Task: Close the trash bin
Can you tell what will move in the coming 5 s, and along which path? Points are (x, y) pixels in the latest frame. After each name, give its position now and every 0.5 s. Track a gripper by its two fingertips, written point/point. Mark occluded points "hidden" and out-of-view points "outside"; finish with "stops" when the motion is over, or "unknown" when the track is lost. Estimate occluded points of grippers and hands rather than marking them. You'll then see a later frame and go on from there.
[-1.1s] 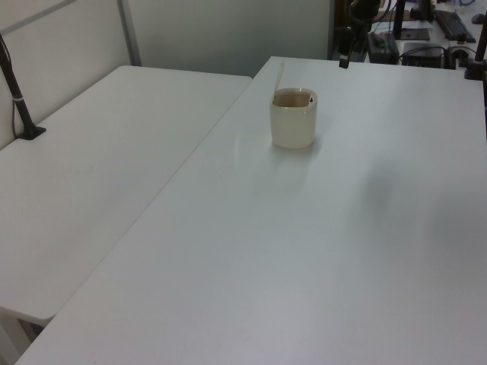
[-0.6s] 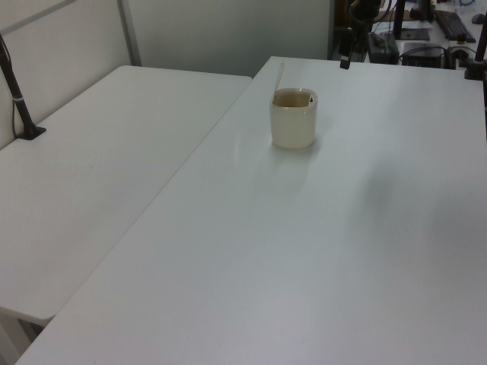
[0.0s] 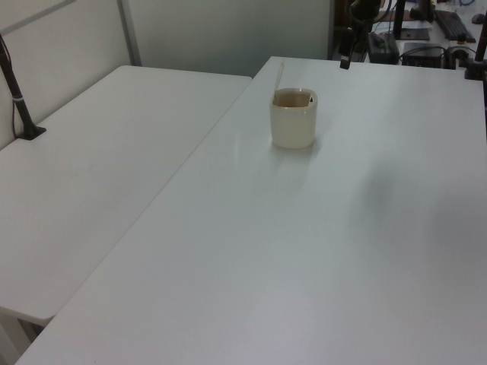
cream trash bin lid: (279, 81) (279, 81) (279, 81) (279, 81) (279, 81) (279, 81) (279, 81) (279, 81) (280, 81) (284, 83) (291, 91)
gripper: (358, 53)/(345, 68) (358, 54)/(345, 69) (354, 51)/(340, 63) (321, 48)/(297, 50) (295, 38)/(273, 30) (275, 46)/(275, 46) (275, 53)/(275, 53) (277, 54)/(277, 54) (278, 61)/(278, 61) (284, 69)/(283, 69) (294, 85)/(294, 85)

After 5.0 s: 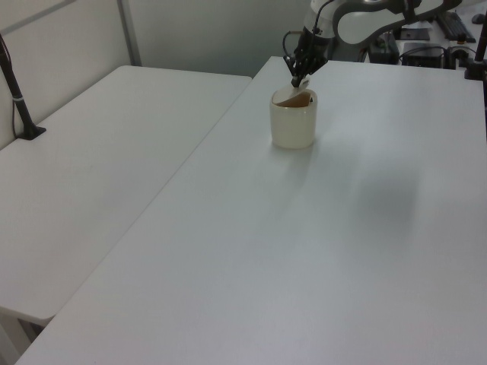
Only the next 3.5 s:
gripper: (294, 85)/(294, 85) (298, 100)/(298, 100) (298, 100)/(298, 100) (298, 100)/(298, 100) (301, 88)/(301, 88) (324, 58)/(324, 58) (364, 44)/(354, 46) (373, 38)/(363, 48)

